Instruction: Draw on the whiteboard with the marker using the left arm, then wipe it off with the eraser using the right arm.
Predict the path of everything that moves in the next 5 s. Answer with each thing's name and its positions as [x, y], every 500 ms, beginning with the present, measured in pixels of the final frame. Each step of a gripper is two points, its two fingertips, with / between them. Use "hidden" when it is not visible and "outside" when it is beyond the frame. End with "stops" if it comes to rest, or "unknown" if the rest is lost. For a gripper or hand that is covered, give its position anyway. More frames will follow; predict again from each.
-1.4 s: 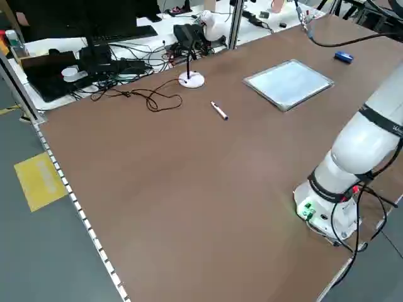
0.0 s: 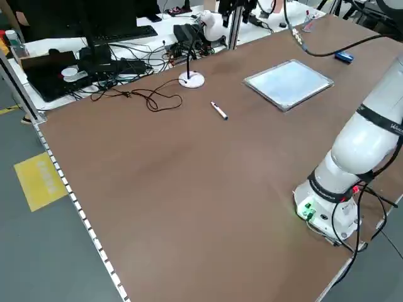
white marker with black cap: [219, 111] [219, 111] [219, 111] [219, 111] [219, 111] [219, 111] [219, 111] [219, 111] [224, 105] [230, 99] [236, 92]
left gripper: [225, 26]/[245, 21] [221, 45]/[241, 41] [218, 64]/[237, 60] [215, 81]/[233, 77] [214, 95]/[230, 91] [213, 104]/[228, 100] [215, 108]/[227, 105] [216, 113]/[226, 110] [221, 108]/[229, 106] [228, 101]/[234, 99] [234, 94]/[239, 93]

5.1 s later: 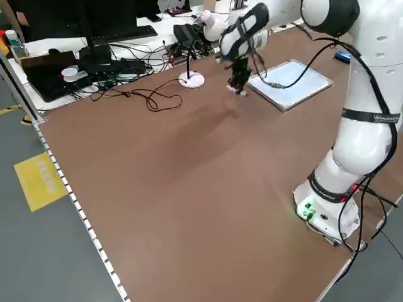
white marker with black cap: [237, 91] [260, 72] [283, 53] hidden hidden hidden hidden hidden hidden hidden hidden
left gripper: [236, 93]/[240, 91] [258, 74]/[263, 72] [281, 56]/[286, 53] [288, 60]/[292, 57] [295, 63]/[298, 61] [295, 67]/[298, 64] [294, 70]/[298, 68] [292, 72]/[295, 69] [289, 72]/[292, 70] [286, 72]/[289, 70] [283, 72]/[286, 69]

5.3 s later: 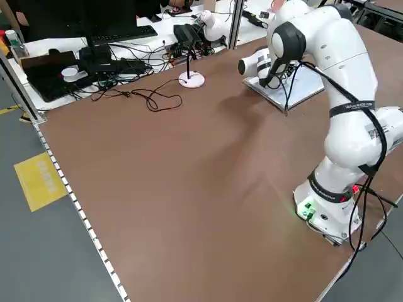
white marker with black cap: hidden hidden hidden [276, 67] [278, 58] [266, 54] [254, 51] [243, 65] [232, 84] [221, 103] [219, 107]
left gripper: [281, 72]/[284, 69] [279, 70]/[282, 68] [277, 68]/[281, 66] [275, 67]/[279, 64] [278, 58]/[282, 55] [266, 56]/[270, 53] [255, 53]/[259, 50] [243, 68]/[247, 65] [232, 86]/[236, 84] [220, 105]/[225, 103] [218, 110]/[223, 108]

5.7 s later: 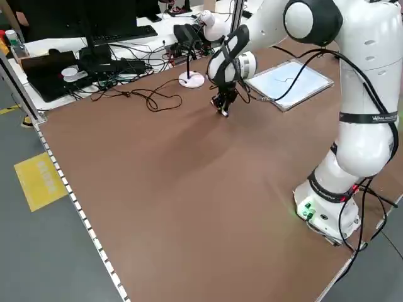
left gripper: [219, 112]/[225, 110] [216, 110]/[230, 106] [216, 108]/[231, 103] [217, 106]/[232, 101] [217, 106]/[233, 102] [214, 92]/[230, 89] [208, 69]/[225, 67] [211, 36]/[229, 34] outside outside outside

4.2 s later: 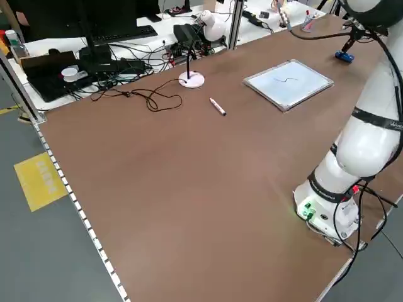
blue eraser: [344, 57] [341, 56] [334, 53] [324, 49] [314, 51] [305, 65] [303, 72] [301, 75] [299, 77] [297, 79] [295, 79]
right gripper: [341, 55]/[346, 52] [338, 54]/[343, 52] [331, 51]/[335, 49] [320, 46]/[325, 44] [310, 48]/[316, 46] [301, 62]/[307, 60] [300, 68]/[305, 66] [298, 72]/[303, 70] [295, 73]/[301, 71] [293, 75]/[298, 73] [291, 75]/[297, 73]

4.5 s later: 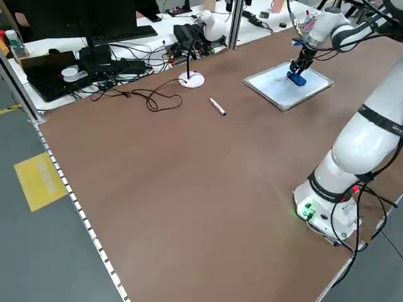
blue eraser: [297, 79] [295, 79] [294, 79] [292, 79] [290, 80] [289, 80] [287, 80] [286, 80] [284, 80] [282, 77] [281, 72]
right gripper: [293, 75]/[298, 73] [291, 75]/[297, 73] [290, 75]/[296, 73] [288, 75]/[294, 74] [287, 76]/[293, 74] [286, 76]/[291, 74] [284, 76]/[290, 74] [283, 76]/[288, 75] [281, 76]/[287, 74] [279, 72]/[285, 72] [278, 68]/[284, 68]

